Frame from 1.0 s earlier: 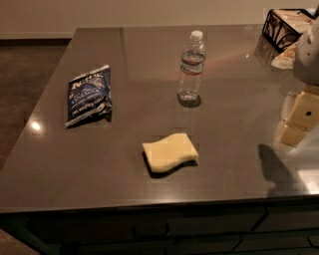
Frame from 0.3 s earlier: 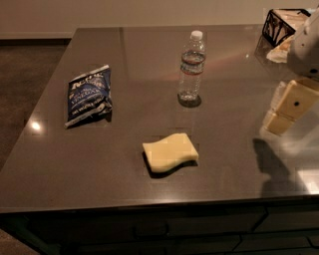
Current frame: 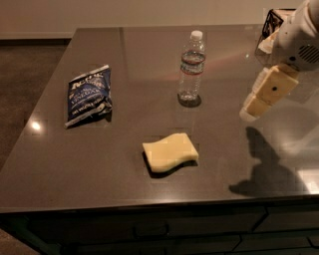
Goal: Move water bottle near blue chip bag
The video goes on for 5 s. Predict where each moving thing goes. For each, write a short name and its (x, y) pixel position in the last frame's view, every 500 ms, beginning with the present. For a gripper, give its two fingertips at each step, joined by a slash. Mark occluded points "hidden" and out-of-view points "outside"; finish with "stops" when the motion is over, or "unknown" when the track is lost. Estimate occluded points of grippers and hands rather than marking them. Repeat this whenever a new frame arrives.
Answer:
clear plastic water bottle: (192, 67) (192, 67) (192, 67) (192, 67) (192, 67) (192, 67) (192, 67) (186, 62) (175, 53) (162, 53) (149, 55)
robot gripper with beige fingers: (244, 117)/(260, 47) (226, 97)/(256, 39) (211, 85)/(247, 35) (199, 78)/(236, 33) (186, 71)/(224, 31) (183, 69)/(212, 36) (182, 65)/(194, 49) (177, 58)/(184, 47) (166, 48)/(174, 37) (152, 48)/(160, 37) (140, 51)/(148, 39)

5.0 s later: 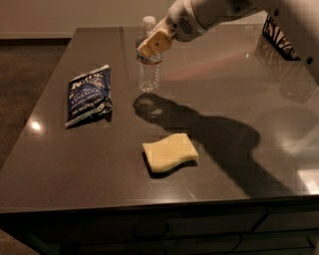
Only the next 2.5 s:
clear plastic water bottle: (149, 55) (137, 62) (127, 68) (120, 73) (118, 76) (118, 76)
robot gripper with beige fingers: (140, 51)/(148, 39) (127, 58)/(135, 46) (116, 64)/(125, 52) (109, 70)/(118, 57) (108, 73)/(117, 60) (107, 74)/(116, 61)

